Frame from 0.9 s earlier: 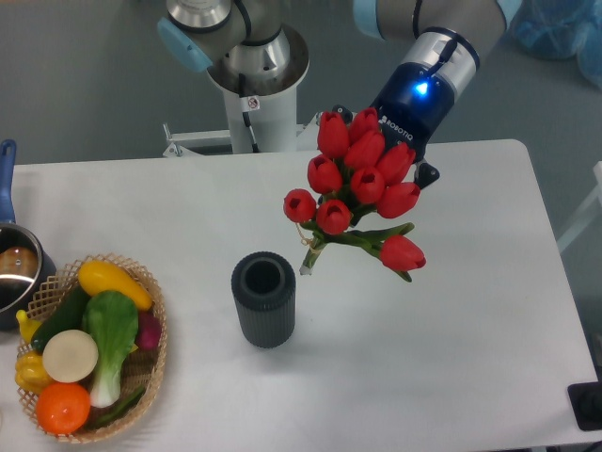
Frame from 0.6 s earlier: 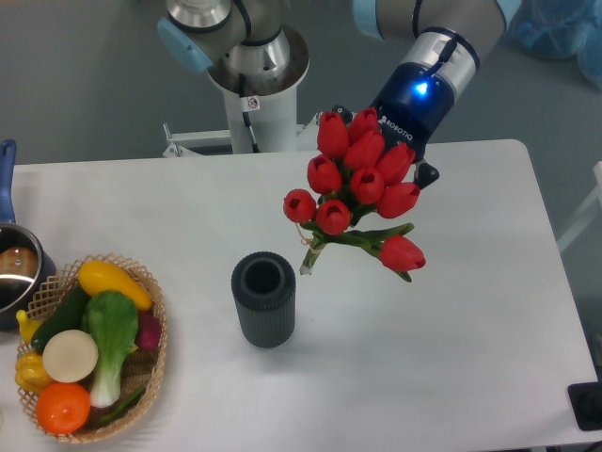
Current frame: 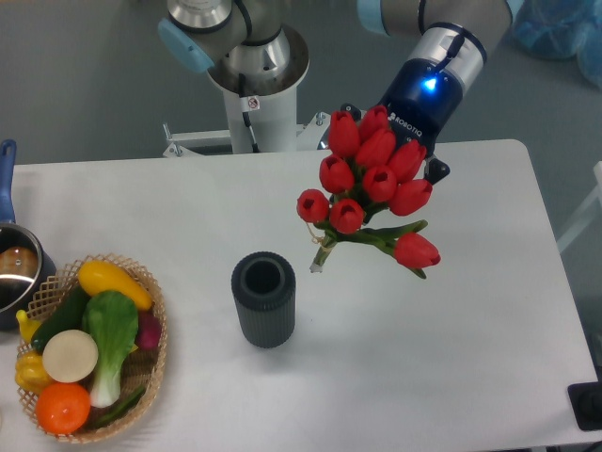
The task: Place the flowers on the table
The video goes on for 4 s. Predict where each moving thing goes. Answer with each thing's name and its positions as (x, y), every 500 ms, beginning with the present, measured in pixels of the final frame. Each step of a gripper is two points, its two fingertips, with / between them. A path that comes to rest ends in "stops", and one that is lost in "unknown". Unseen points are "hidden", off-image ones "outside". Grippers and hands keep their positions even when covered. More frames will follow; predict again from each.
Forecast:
red tulip bouquet: (370, 190) (391, 202) (430, 213) (448, 226) (436, 243) (411, 268) (391, 285) (383, 294) (382, 297)
gripper: (366, 219)/(334, 199) (389, 226)/(356, 211) (438, 215)/(405, 210) (463, 217)/(434, 214) (455, 227)/(430, 221) (429, 255)/(406, 247) (412, 269)/(390, 260) (419, 280)/(374, 260) (438, 273)/(390, 257)

